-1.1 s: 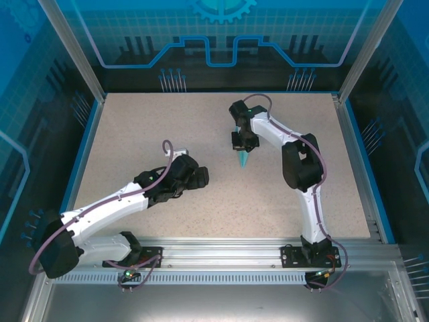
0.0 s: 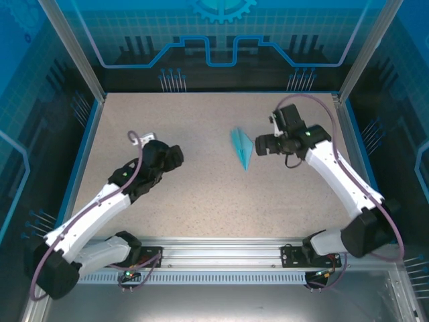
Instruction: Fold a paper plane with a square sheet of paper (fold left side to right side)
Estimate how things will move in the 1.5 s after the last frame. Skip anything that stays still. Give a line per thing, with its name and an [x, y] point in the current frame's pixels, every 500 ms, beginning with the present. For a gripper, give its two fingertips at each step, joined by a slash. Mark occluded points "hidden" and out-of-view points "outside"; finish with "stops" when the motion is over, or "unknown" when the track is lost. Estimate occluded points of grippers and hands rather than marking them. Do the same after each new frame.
robot's left gripper: [152, 160]/[176, 151] [123, 164]/[148, 157] [132, 159]/[155, 155] [137, 153]/[160, 151]
robot's right gripper: [261, 146]/[286, 143] [288, 167]/[312, 168] [281, 150]/[304, 148] [277, 151]/[300, 148]

